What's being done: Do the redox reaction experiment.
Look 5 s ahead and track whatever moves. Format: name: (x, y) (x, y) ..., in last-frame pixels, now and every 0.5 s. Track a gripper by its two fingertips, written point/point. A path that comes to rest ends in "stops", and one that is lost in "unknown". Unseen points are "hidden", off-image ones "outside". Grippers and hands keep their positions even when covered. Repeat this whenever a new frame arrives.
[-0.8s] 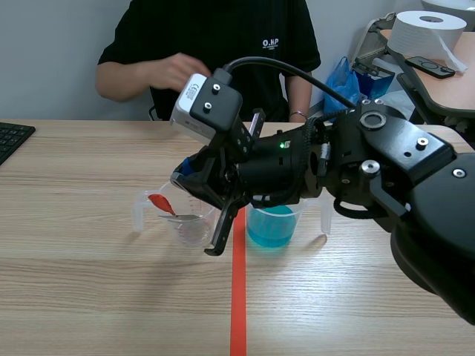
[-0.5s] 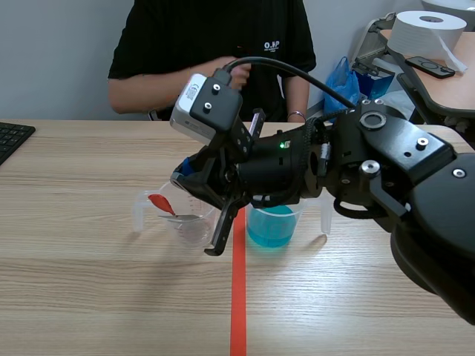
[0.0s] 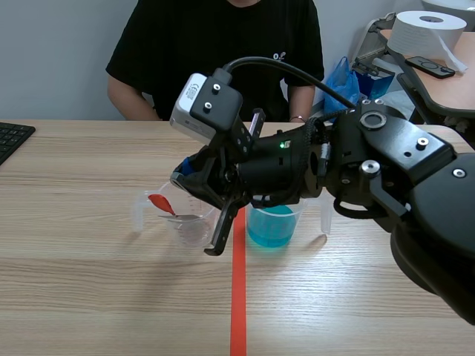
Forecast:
robot's right gripper: (174, 175)/(174, 175) (159, 160)/(159, 160) (114, 114)/(114, 114) (100, 41)/(100, 41) (130, 66)/(130, 66) (201, 140)/(201, 140) (210, 176)/(225, 148) (195, 200)/(230, 128) (203, 208)/(237, 130) (203, 245)/(230, 169) (168, 237)/(195, 162)

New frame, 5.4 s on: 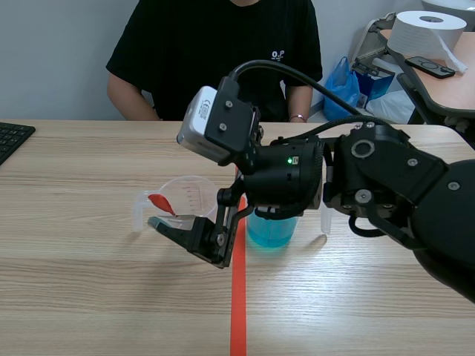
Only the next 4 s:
metal plate with red clip: (181, 220) (182, 214) (182, 208) (184, 199) (187, 172) (192, 128) (204, 95) (262, 93) (286, 99)
robot's right gripper: (153, 215)/(180, 141) (157, 199)/(172, 162) (165, 180)/(165, 179) (168, 163)/(169, 161) (173, 131)/(175, 130) (167, 47)/(168, 46) (192, 1)/outside outside (291, 17)/(292, 16)

